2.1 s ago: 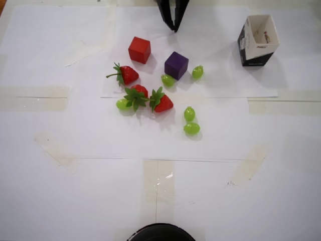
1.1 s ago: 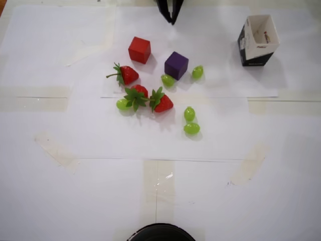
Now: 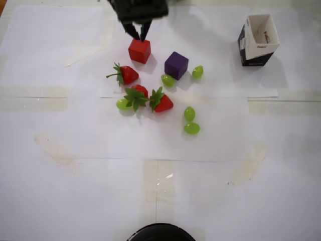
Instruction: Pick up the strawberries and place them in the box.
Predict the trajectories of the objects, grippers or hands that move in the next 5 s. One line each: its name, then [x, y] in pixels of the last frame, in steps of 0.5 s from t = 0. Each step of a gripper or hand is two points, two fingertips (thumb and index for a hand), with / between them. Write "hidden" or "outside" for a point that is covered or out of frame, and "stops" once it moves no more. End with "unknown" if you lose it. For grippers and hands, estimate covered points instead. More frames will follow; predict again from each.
red strawberry: [126, 75] [126, 75] [126, 75] [126, 74] [130, 75] [130, 76] [133, 78] [136, 81] [138, 83] [139, 84] [141, 84]
red strawberry: [137, 96] [137, 96] [137, 96] [137, 96] [137, 96] [137, 96] [137, 96] [138, 99] [138, 103] stops
black robot gripper: [138, 40]/[142, 42] [122, 57]/[140, 58] [106, 74]/[138, 74] [111, 75]/[140, 75] [119, 74]/[141, 76] [116, 80]/[141, 77] [120, 82]/[144, 79] [122, 81]/[145, 79] [121, 81]/[147, 81] [118, 87]/[153, 84] [128, 90]/[154, 86]

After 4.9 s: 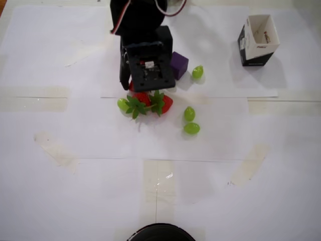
red strawberry: [140, 84] [147, 87] [147, 74] [211, 20] [274, 5] [272, 13] [261, 37] stops
red strawberry: [138, 103] [137, 109] [137, 109] [137, 109] [137, 109] [137, 109] [137, 109] [137, 109] [137, 109] [133, 109] [129, 107]
green grape: [124, 104] [124, 104] [124, 104] [124, 104] [124, 104] [124, 104] [124, 104] [124, 104] [124, 104] [120, 104] [117, 103]
black robot gripper: [126, 90]/[153, 86] [134, 90]/[156, 87] [133, 78]/[156, 73] [196, 30]/[217, 17] [267, 14]/[281, 3] [264, 25]/[277, 11] [262, 37]/[278, 16] [240, 46]/[258, 29] [144, 88]/[179, 78] [145, 105]/[176, 96] [146, 108]/[175, 100]

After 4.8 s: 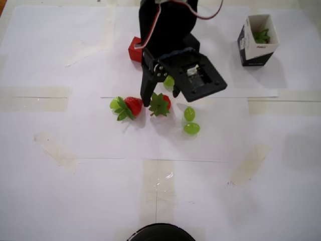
red strawberry: [160, 104] [160, 104] [177, 82] [194, 59] [220, 37] [272, 23] [266, 35] stops
black robot gripper: [146, 106]/[175, 97] [146, 110]/[175, 103] [163, 91]/[190, 80] [179, 72]/[205, 58] [206, 52]/[228, 36] [258, 38]/[272, 21] [252, 41]/[269, 21] [250, 21]/[273, 1] outside [180, 36]/[219, 24] [127, 94]/[164, 84]

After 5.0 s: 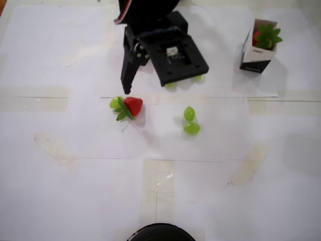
red strawberry: [266, 37] [266, 37] [266, 37] [266, 37] [266, 37] [266, 37] [266, 38] [270, 41] [272, 42] [270, 42] [273, 42]
red strawberry: [129, 107] [129, 107] [129, 107] [142, 98] [155, 88] [214, 52] [270, 21] [274, 23] [276, 23] [276, 22] [279, 23]
green grape: [116, 103] [116, 103] [116, 103] [116, 89] [115, 74] [116, 58] [117, 49] stops
black robot gripper: [127, 94]/[164, 84] [120, 103]/[155, 95] [114, 111]/[147, 104] [129, 101]/[159, 94] [144, 91]/[171, 84] [202, 59]/[223, 47] [256, 33]/[272, 16] [260, 37]/[275, 19] [262, 38]/[276, 20] [262, 36]/[277, 18] [264, 39]/[281, 19]

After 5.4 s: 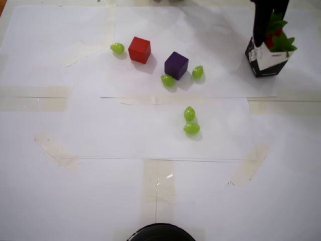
red strawberry: [279, 43] [286, 41] [287, 42] [287, 42] [287, 42] [287, 42] [287, 42] [287, 42] [287, 42] [287, 42] [277, 37]
black and white cardboard box: [269, 51] [271, 48] [271, 48] [271, 48] [271, 48] [271, 48] [271, 48] [271, 48] [271, 48] [271, 48] [265, 43]
black robot gripper: [258, 47]/[278, 23] [263, 33]/[286, 11] [257, 12]/[278, 2] [216, 6]/[230, 3] [169, 4]/[172, 6] [166, 14]/[169, 17] [167, 33]/[170, 36] [168, 34]/[171, 36] [168, 31]/[171, 34] stops
human hand: outside outside outside outside outside outside outside outside outside [282, 29]/[248, 61] [272, 22]/[242, 52]

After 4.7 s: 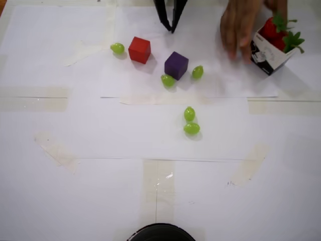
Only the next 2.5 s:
red strawberry: [287, 42] [270, 34] stops
red strawberry: [275, 26] [266, 16] stops
black and white cardboard box: [271, 48] [260, 40] stops
human hand: [282, 29]/[248, 61] [266, 18]/[238, 46] outside outside outside outside

